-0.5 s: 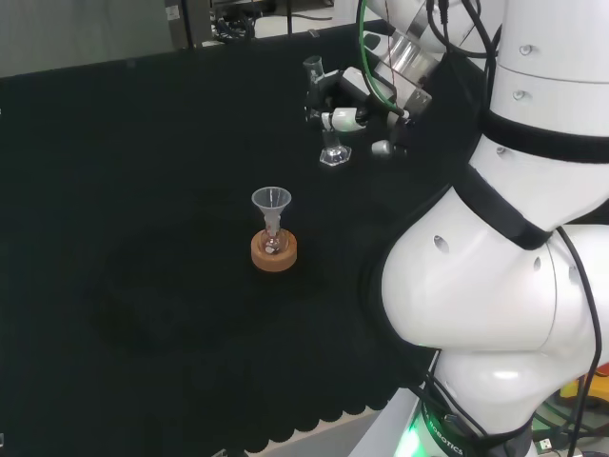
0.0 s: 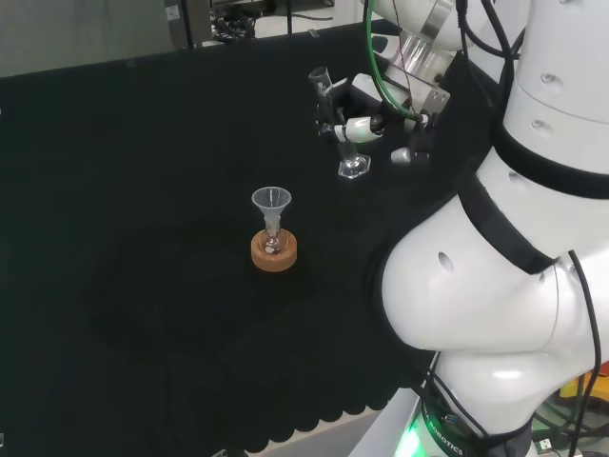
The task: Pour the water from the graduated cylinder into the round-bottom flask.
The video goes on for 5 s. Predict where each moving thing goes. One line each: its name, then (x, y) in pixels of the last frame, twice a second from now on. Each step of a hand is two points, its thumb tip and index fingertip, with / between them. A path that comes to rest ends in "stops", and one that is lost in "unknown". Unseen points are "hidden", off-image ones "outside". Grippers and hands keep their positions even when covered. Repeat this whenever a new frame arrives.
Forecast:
clear glass graduated cylinder: (337, 123) (339, 144) (340, 165) (341, 182) (337, 184) (341, 186) (342, 186) (340, 185) (340, 185) (343, 177) (342, 176)
white and black robot hand: (334, 132)/(322, 105) (336, 154)/(321, 129) (337, 176)/(320, 153) (339, 193)/(318, 174) (336, 194)/(313, 178) (338, 196)/(315, 181) (340, 197)/(315, 184) (338, 196)/(313, 185) (338, 196)/(313, 186) (341, 189)/(315, 180) (341, 188)/(316, 179)

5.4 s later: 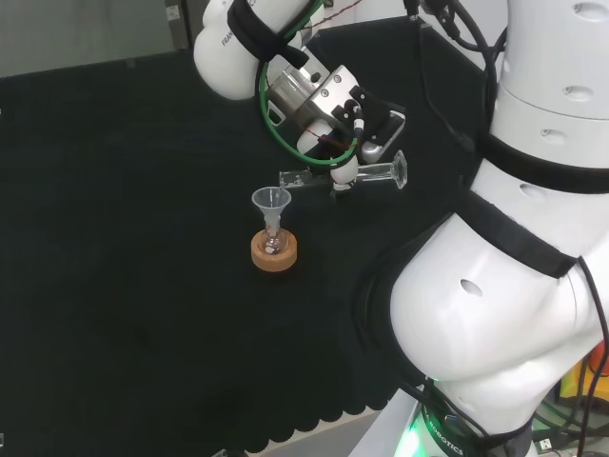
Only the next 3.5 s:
clear glass graduated cylinder: (342, 174) (339, 174) (337, 173) (336, 170) (334, 167) (331, 166) (329, 165) (326, 164)
white and black robot hand: (341, 188)/(314, 178) (339, 188)/(313, 179) (337, 187)/(312, 180) (336, 185)/(310, 178) (335, 183)/(308, 176) (332, 180)/(306, 171) (329, 177)/(303, 167) (326, 174)/(301, 162)

